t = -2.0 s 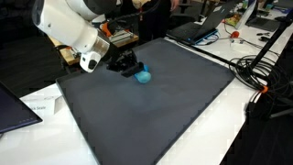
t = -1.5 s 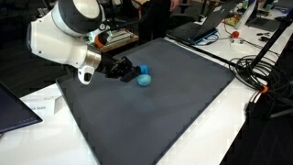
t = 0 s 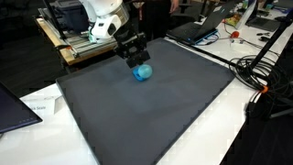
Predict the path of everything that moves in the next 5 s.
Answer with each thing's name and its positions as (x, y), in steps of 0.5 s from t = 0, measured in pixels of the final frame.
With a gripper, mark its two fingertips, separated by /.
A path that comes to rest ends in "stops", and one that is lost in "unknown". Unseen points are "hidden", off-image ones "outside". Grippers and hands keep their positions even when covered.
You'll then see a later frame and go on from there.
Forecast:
light blue scoop with black handle: (144, 69) (142, 62) (143, 59) (144, 58) (145, 55) (144, 42) (148, 38) (145, 61) (144, 65) (143, 70) (142, 71)
gripper: (133, 62)/(142, 58) (133, 52)/(142, 48) (136, 46)/(144, 43) (134, 46)/(142, 43) (137, 46)/(144, 42) (133, 33)/(141, 29) (136, 31)/(144, 26) (135, 55)/(143, 53) (134, 62)/(142, 62) (133, 64)/(141, 65) (131, 66)/(139, 68)

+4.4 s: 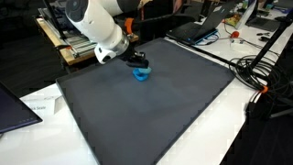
light blue scoop with black handle: (143, 69) (142, 71) (142, 71) (141, 71) (141, 70) (137, 68) (135, 66) (137, 65) (139, 64) (141, 64) (143, 65)
gripper: (134, 64)/(141, 64) (132, 66)/(139, 67) (130, 67)/(137, 69) (129, 68)/(136, 70) (131, 66)/(138, 68) (132, 61)/(141, 62) (129, 58)/(138, 59) (132, 55)/(141, 55) (136, 53)/(145, 54) (139, 52)/(148, 53) (144, 51)/(152, 53)

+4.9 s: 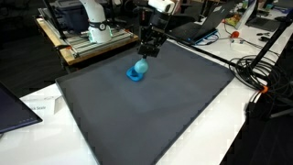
light blue scoop with black handle: (142, 64) (144, 64) (144, 63) (144, 62) (145, 60) (146, 57) (145, 55) (144, 52) (143, 52) hidden hidden
gripper: (143, 51)/(151, 53) (147, 51)/(154, 54) (148, 50)/(154, 54) (149, 51)/(153, 55) (151, 51)/(155, 55) (150, 45)/(155, 48) (148, 43)/(155, 44) (142, 42)/(151, 40) (139, 43)/(147, 39) (139, 56)/(146, 50) (135, 68)/(142, 61)

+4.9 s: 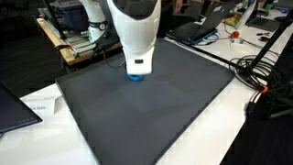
light blue scoop with black handle: hidden (141, 70) (140, 72) (143, 71) (145, 68) (143, 66) (138, 62) (135, 60) (131, 59) (129, 59) (132, 59)
gripper: (136, 67)/(142, 60) (133, 74)/(139, 66) (132, 75)/(137, 67) (134, 76)/(139, 67) (135, 67)/(141, 58) (133, 61)/(140, 54) (128, 56)/(135, 50) (124, 53)/(131, 47) (119, 52)/(126, 47) stops

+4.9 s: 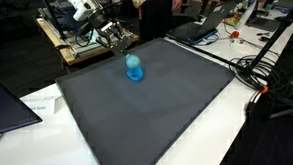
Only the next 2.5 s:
light blue scoop with black handle: (131, 59) (135, 59) (139, 63) (140, 65) (136, 54) (138, 25)
gripper: (118, 52)/(125, 47) (123, 51)/(129, 47) (133, 53)/(139, 50) (133, 57)/(139, 53) (129, 45)/(136, 42) (129, 7)/(137, 4)

